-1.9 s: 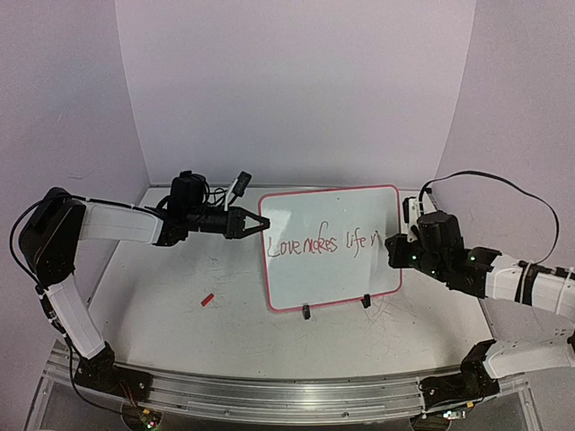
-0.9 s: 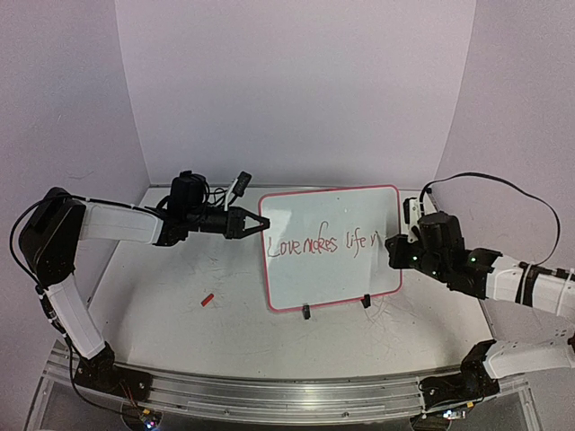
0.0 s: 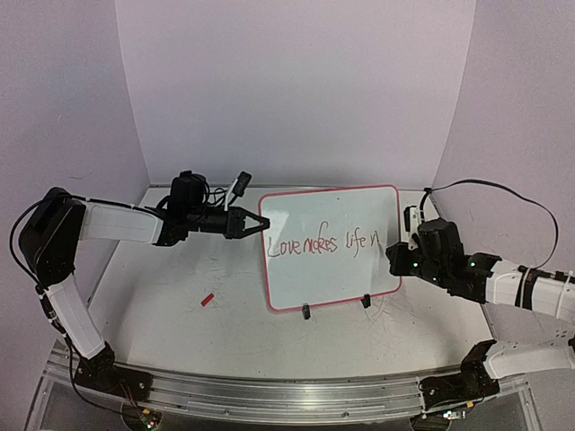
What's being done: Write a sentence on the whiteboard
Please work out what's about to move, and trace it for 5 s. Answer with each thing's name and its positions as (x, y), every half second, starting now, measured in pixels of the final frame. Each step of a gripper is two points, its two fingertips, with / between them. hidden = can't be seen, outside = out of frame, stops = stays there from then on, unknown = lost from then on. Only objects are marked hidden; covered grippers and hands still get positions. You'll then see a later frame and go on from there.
white marker pen: (388, 251) (388, 251) (392, 250) (394, 248) (393, 246) (391, 247) (391, 252) (394, 243) (396, 235) stops
right gripper: (385, 252)/(389, 248) (385, 253)/(389, 249) (389, 251)/(393, 247) (392, 250)/(395, 245) (390, 248)/(394, 243) (389, 249)/(392, 245) (388, 254)/(392, 249) (391, 245)/(395, 240) stops

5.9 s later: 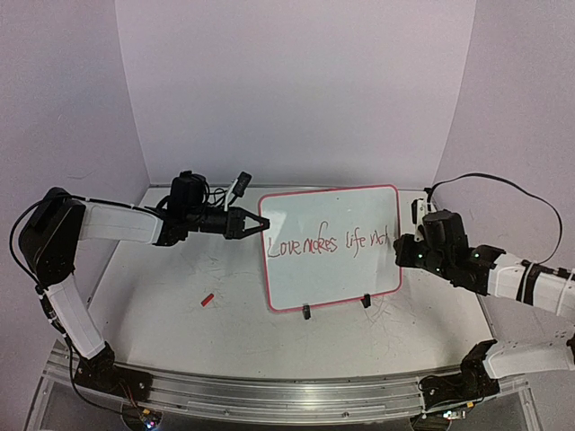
white marker pen: (395, 242) (397, 241) (398, 249) (402, 248) (406, 245) (411, 237) (415, 221) (409, 209) (404, 206) (386, 209) (341, 221)
left gripper: (269, 221)/(269, 225) (269, 221)/(269, 225) (269, 221)/(269, 225) (269, 221)/(269, 225) (269, 221)/(269, 225) (256, 212)/(256, 217) (229, 220)/(228, 226) (211, 283)/(207, 286) (211, 301)/(204, 302) (213, 292)/(209, 294) (228, 260)/(228, 264)
right gripper: (393, 244)/(396, 240) (394, 244)/(398, 239) (395, 251)/(399, 246) (399, 250)/(403, 245) (403, 247)/(407, 242) (408, 239)/(412, 234) (412, 224)/(415, 220) (406, 213)/(410, 208) (402, 210)/(405, 205) (384, 212)/(387, 207) (338, 224)/(339, 219)

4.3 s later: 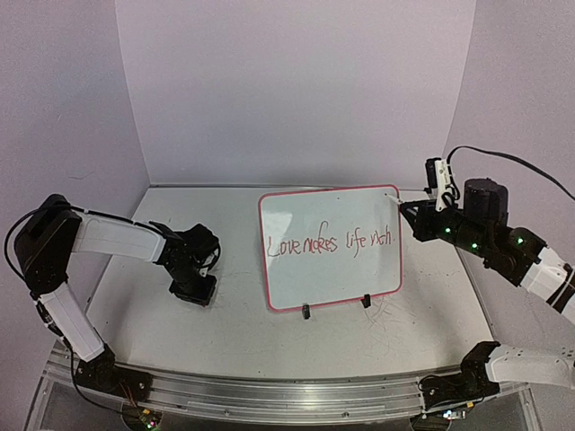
white marker pen: (402, 205) (359, 216) (314, 228) (290, 224) (283, 227) (277, 232) (270, 247) (266, 255) (353, 245) (440, 238) (424, 270)
red marker cap: hidden hidden (247, 230) (249, 235) (249, 235) (248, 241) hidden hidden (338, 243) (432, 233) (417, 269)
left gripper: (208, 303)/(203, 304) (222, 273)/(220, 276) (237, 241)/(239, 246) (245, 233)/(248, 239) (245, 234)/(248, 240) (245, 241)/(247, 246) (248, 252)/(249, 257) (243, 259)/(246, 265) (248, 225)/(255, 234) (242, 194)/(249, 196) (227, 163)/(233, 166)
right gripper: (399, 207)/(402, 203) (357, 219)/(358, 214) (311, 231)/(311, 226) (286, 227)/(286, 223) (279, 231)/(279, 225) (275, 236)/(274, 231) (267, 251)/(265, 246) (263, 259)/(262, 253) (351, 247)/(352, 242) (433, 239)/(437, 233) (420, 268)/(422, 261)

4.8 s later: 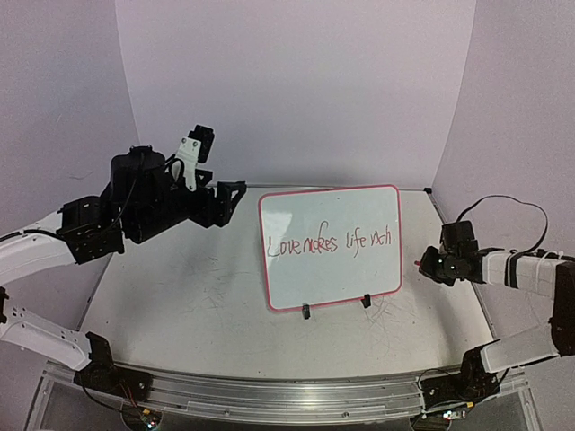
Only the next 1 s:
white marker pen: (429, 266) (418, 276) (407, 287)
red marker cap: (420, 263) (413, 278) (407, 293)
left gripper: (241, 183)/(246, 186) (207, 132)/(212, 136) (173, 81)/(179, 86)

